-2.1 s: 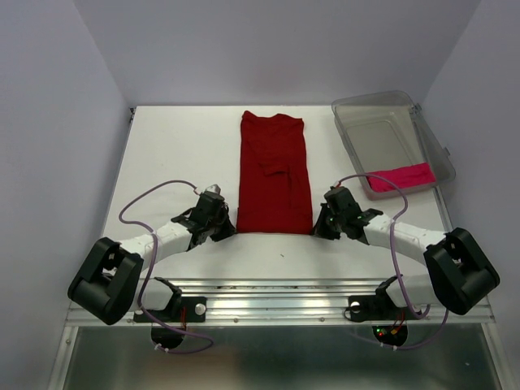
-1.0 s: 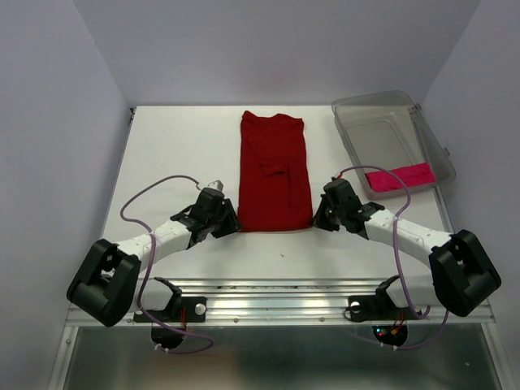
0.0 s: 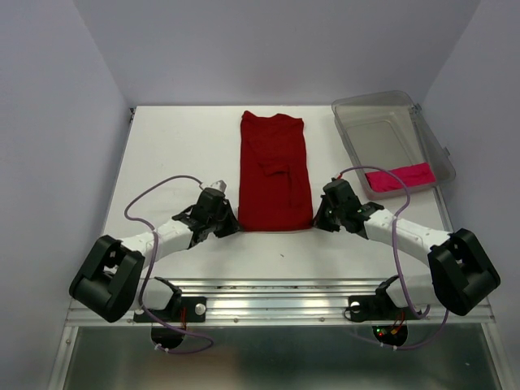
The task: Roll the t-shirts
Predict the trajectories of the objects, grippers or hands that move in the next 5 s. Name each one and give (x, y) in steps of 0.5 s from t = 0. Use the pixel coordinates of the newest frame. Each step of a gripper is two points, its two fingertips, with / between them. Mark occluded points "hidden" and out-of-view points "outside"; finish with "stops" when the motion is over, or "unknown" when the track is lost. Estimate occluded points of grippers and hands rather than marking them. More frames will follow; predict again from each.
dark red t-shirt: (274, 175) (274, 171) (274, 166) (274, 164) (274, 163) (274, 163) (274, 163) (276, 167) (278, 181) stops
robot's left gripper: (242, 228)/(242, 228) (246, 212)/(246, 212) (245, 196)/(245, 196) (245, 188)/(245, 188) (244, 188)/(244, 188) (230, 177)/(238, 174) (253, 183)/(259, 181) (252, 200)/(257, 199) (252, 219)/(258, 217) (231, 227)/(245, 224) (230, 227)/(241, 225)
robot's right gripper: (312, 224)/(312, 224) (312, 214)/(312, 214) (310, 202)/(310, 202) (311, 190)/(311, 190) (308, 187)/(308, 187) (307, 172)/(312, 173) (303, 189)/(303, 189) (300, 201)/(300, 201) (302, 218)/(302, 218) (310, 223)/(319, 225) (308, 235)/(316, 236)

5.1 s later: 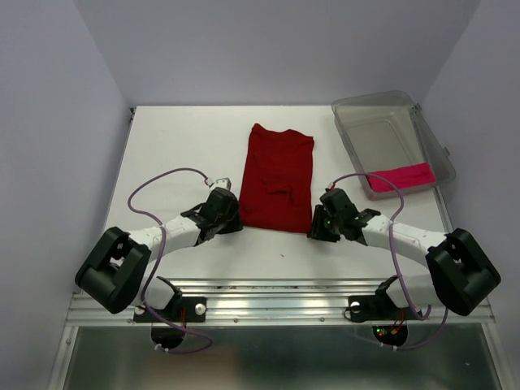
dark red t-shirt: (278, 181) (278, 181) (278, 180) (278, 180) (277, 180) (274, 182) (272, 180) (271, 176) (271, 172) (273, 167) (273, 166)
robot's left gripper: (231, 225)/(242, 223) (234, 222)/(245, 221) (240, 220)/(242, 220) (241, 221)/(241, 221) (243, 219)/(243, 219) (241, 225)/(241, 225) (239, 213)/(239, 213) (237, 197)/(237, 197) (239, 187)/(239, 187) (241, 180)/(241, 180) (229, 169)/(238, 167)
robot's right gripper: (307, 235)/(315, 237) (304, 232)/(310, 233) (306, 231)/(310, 232) (307, 229)/(313, 230) (310, 225)/(310, 225) (312, 228)/(312, 228) (308, 212)/(308, 212) (303, 200)/(303, 200) (305, 193)/(305, 193) (307, 186)/(307, 186) (303, 174)/(313, 176)

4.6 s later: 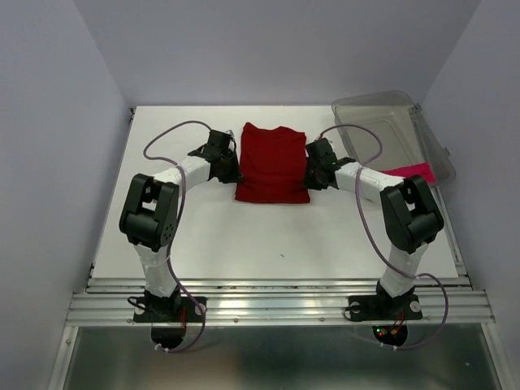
dark red t-shirt: (273, 166) (273, 166) (273, 166) (277, 176) (281, 186) (284, 192) stops
robot's left gripper: (240, 180)/(242, 179) (231, 166)/(237, 164) (249, 176)/(254, 175) (252, 180)/(255, 179) (249, 186)/(252, 185) (230, 155)/(236, 153) (207, 178)/(213, 175) (207, 187)/(217, 182) (206, 187)/(217, 181) (207, 191)/(218, 185) (215, 208)/(234, 197)
robot's right gripper: (306, 185)/(308, 185) (303, 174)/(309, 175) (297, 183)/(299, 183) (298, 190)/(299, 190) (282, 227)/(284, 227) (272, 211)/(287, 206) (265, 231)/(281, 217) (267, 230)/(281, 219) (262, 227)/(278, 215) (266, 232)/(278, 222) (266, 228)/(266, 228)

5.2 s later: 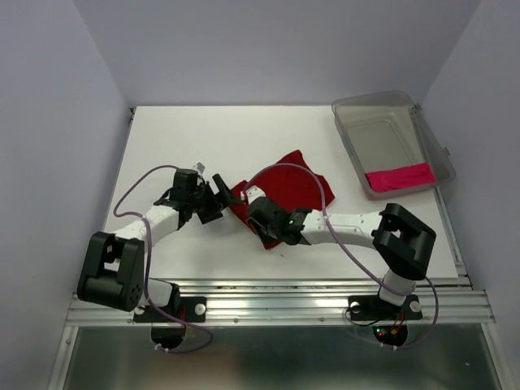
dark red t-shirt: (281, 198) (282, 200) (282, 202) (281, 203) (278, 203) (276, 203) (274, 202) (270, 203) (266, 204) stops
robot's left gripper: (223, 213)/(240, 201) (228, 213)/(244, 202) (235, 213)/(247, 205) (244, 208)/(244, 208) (242, 211)/(242, 211) (240, 210)/(241, 210) (240, 207)/(240, 207) (223, 203)/(235, 195) (217, 198)/(228, 191) (229, 199)/(233, 197) (236, 201)/(238, 199)
robot's right gripper: (261, 232)/(261, 232) (263, 235)/(263, 235) (264, 235)/(264, 235) (266, 239)/(285, 226) (260, 247)/(278, 230) (259, 252)/(276, 233) (268, 238)/(269, 237) (255, 235)/(257, 234) (255, 236)/(256, 235) (258, 236)/(259, 236) (261, 239)/(262, 239)

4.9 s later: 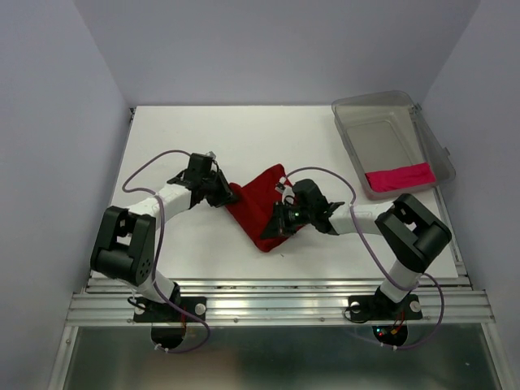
robot's left gripper: (235, 200)/(238, 198) (238, 200)/(241, 199) (242, 198)/(245, 196) (245, 195)/(248, 194) (246, 193)/(249, 191) (247, 188)/(250, 187) (247, 191)/(249, 190) (246, 184)/(248, 184) (245, 171)/(248, 170) (215, 155)/(220, 153) (214, 172)/(218, 170)
robot's right gripper: (260, 238)/(261, 238) (269, 234)/(283, 233) (273, 224)/(276, 222) (273, 235)/(273, 235) (275, 236)/(275, 236) (269, 224)/(269, 224) (271, 224)/(271, 224) (280, 233)/(280, 233) (280, 223)/(282, 223) (256, 239)/(274, 228) (259, 250)/(274, 237)

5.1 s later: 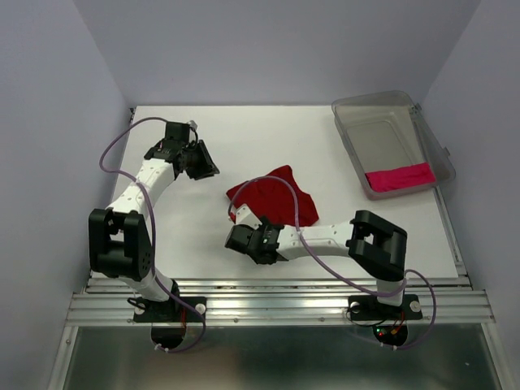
robot's left gripper: (214, 173)/(219, 171) (214, 200)/(233, 190) (232, 208)/(250, 198) (243, 208)/(243, 208) (241, 208)/(242, 207) (240, 207)/(241, 207) (238, 207)/(243, 205) (221, 194)/(237, 186) (221, 191)/(234, 185) (238, 196)/(249, 192) (246, 194)/(256, 190)
robot's right gripper: (260, 249)/(273, 237) (264, 241)/(267, 239) (263, 244)/(266, 242) (263, 245)/(270, 240) (257, 243)/(277, 229) (257, 249)/(273, 234) (263, 240)/(265, 238) (258, 238)/(261, 237) (262, 233)/(264, 233) (264, 233)/(266, 234) (269, 239)/(271, 240)

